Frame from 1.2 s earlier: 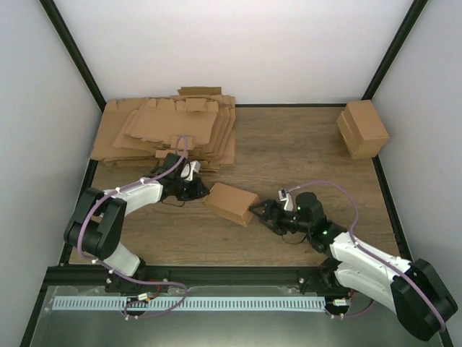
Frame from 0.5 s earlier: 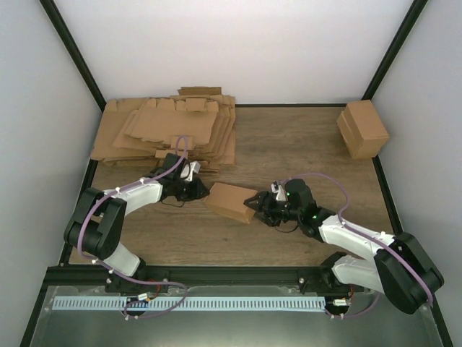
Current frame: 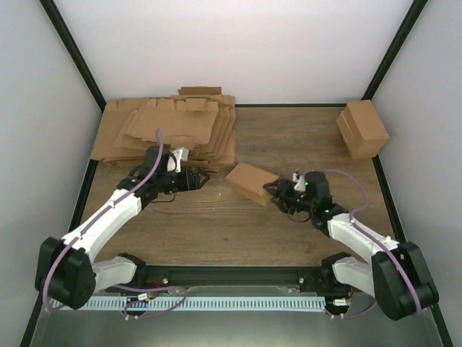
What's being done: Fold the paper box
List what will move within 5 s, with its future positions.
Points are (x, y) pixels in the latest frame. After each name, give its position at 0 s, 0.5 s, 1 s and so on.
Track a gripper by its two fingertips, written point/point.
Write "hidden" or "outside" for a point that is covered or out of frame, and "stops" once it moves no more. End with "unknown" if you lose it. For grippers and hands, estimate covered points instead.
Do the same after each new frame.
small folded cardboard box: (252, 184) (316, 154) (318, 161) (318, 161) (317, 158) (319, 153) (323, 144) (328, 144) (333, 143) (339, 143) (340, 143)
robot's right gripper: (265, 186)/(270, 195) (319, 160)/(322, 172) (327, 157)/(335, 180) (312, 172)/(332, 186) (309, 181)/(327, 195) (309, 161)/(323, 178) (311, 159)/(327, 177) (293, 157)/(294, 157) (306, 145)/(307, 145) (322, 141)/(322, 141) (310, 141)/(313, 141)

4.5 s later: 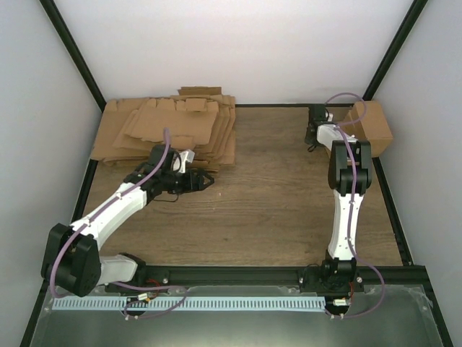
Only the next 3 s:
robot's left gripper: (197, 184)/(214, 181) (195, 183)/(212, 179) (187, 169)/(207, 170) (158, 165)/(184, 167) (144, 157)/(172, 156) (131, 162)/(158, 160) (129, 161)/(155, 159)
robot's right gripper: (322, 140)/(322, 140) (308, 140)/(311, 141) (270, 157)/(292, 153) (285, 156)/(310, 156) (299, 163)/(325, 160) (304, 165)/(329, 163) (299, 163)/(324, 159)

